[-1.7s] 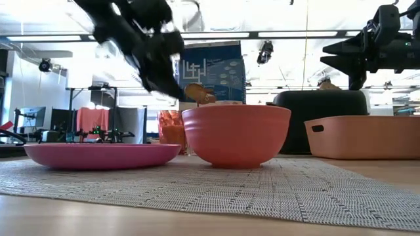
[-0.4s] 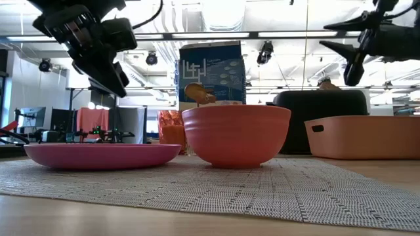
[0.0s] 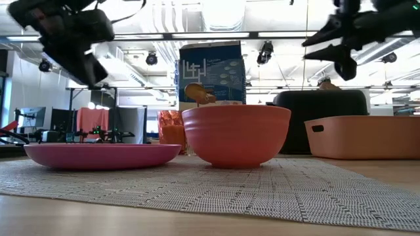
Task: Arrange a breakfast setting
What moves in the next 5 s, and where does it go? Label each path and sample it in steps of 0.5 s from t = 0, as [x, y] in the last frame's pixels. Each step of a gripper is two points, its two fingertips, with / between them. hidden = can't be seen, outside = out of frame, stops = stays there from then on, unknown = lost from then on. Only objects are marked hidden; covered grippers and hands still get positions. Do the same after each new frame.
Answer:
grey woven placemat: [194, 181] [194, 181] [194, 181] [194, 181] [194, 181] [194, 181] [194, 181] [196, 171] [199, 164] [202, 168] [204, 173]
magenta plate: [102, 156] [102, 156] [102, 156] [102, 156] [102, 156] [102, 156] [102, 156] [115, 156] [125, 156] [128, 157] [133, 157]
pink bowl: [236, 134] [236, 134] [236, 134] [236, 134] [236, 134] [236, 134] [236, 134] [245, 131] [251, 129] [251, 132] [254, 136]
robot's left gripper: [92, 86]/[92, 86] [56, 111]/[56, 111] [63, 122]/[63, 122] [51, 141]/[51, 141] [50, 151]/[50, 151] [55, 156]/[55, 156] [60, 154]/[60, 154] [57, 163]/[57, 163] [54, 162]/[54, 162] [50, 163]/[50, 163] [57, 162]/[57, 162]
robot's right gripper: [296, 58]/[298, 67] [295, 84]/[297, 88] [309, 126]/[311, 129] [319, 159]/[322, 161] [310, 151]/[312, 154] [314, 155]/[316, 157] [334, 177]/[337, 178] [342, 180]/[343, 179] [336, 177]/[337, 176] [336, 174]/[336, 173] [332, 168]/[333, 167]

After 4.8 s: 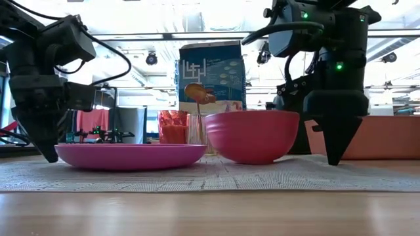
magenta plate: [131, 157] [137, 156] [143, 156] [150, 156] stops
pink bowl: [252, 136] [256, 136] [260, 136] [264, 136] stops
salmon plastic basket: [367, 137] [367, 137] [367, 137] [367, 137] [367, 137] [367, 137] [366, 138] [366, 138] [374, 132] [383, 125] [395, 119]
robot's left gripper: [52, 163]/[52, 163] [60, 162]/[60, 162] [84, 116]/[84, 116] [102, 99]/[102, 99] [141, 71]/[141, 71] [158, 52]/[158, 52] [165, 35]/[165, 35] [172, 43]/[172, 43] [173, 49]/[173, 49] stops
robot's right gripper: [338, 173]/[338, 171] [338, 166]/[339, 164] [343, 154]/[344, 153] [359, 116]/[361, 113] [362, 105]/[363, 102] [351, 117]/[351, 112] [350, 125]/[349, 120] [358, 127]/[358, 126] [369, 125]/[369, 125] [373, 117]/[373, 117] outside

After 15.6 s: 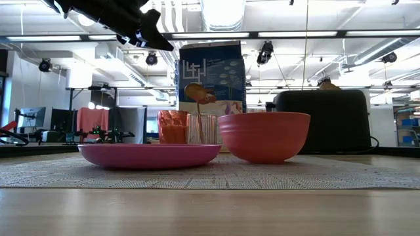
robot's left gripper: [173, 50]/[173, 50] [173, 50]/[173, 50] [173, 50]/[173, 50] [173, 51]/[173, 51] [172, 52]/[172, 52] [172, 52]/[172, 52] [173, 53]/[173, 53] [168, 63]/[168, 63] [168, 83]/[168, 83] [158, 106]/[158, 106] [158, 90]/[158, 90]
robot's right gripper: outside outside outside outside outside outside outside [383, 66]/[387, 76] [325, 86]/[329, 91] [316, 90]/[318, 93] [313, 90]/[315, 93]

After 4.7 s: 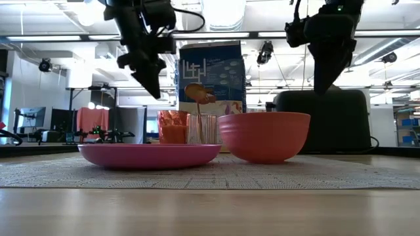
orange translucent cup: [173, 132] [173, 132] [173, 132] [173, 132] [173, 132] [173, 132] [173, 132] [168, 132] [165, 125] [169, 113] [177, 108]
robot's left gripper: [159, 100]/[159, 100] [163, 85]/[163, 85] [163, 89]/[163, 89] [167, 96]/[167, 96] [169, 101]/[168, 101] [169, 112]/[167, 113] [172, 121]/[170, 122] [171, 121]/[171, 121] [167, 112]/[167, 112] [167, 98]/[167, 98] [171, 85]/[171, 85]
robot's right gripper: [315, 90]/[318, 93] [312, 89]/[315, 93] [308, 88]/[311, 92] [307, 88]/[310, 91] [305, 87]/[308, 91] [305, 87]/[308, 91] [301, 85]/[304, 89] stops

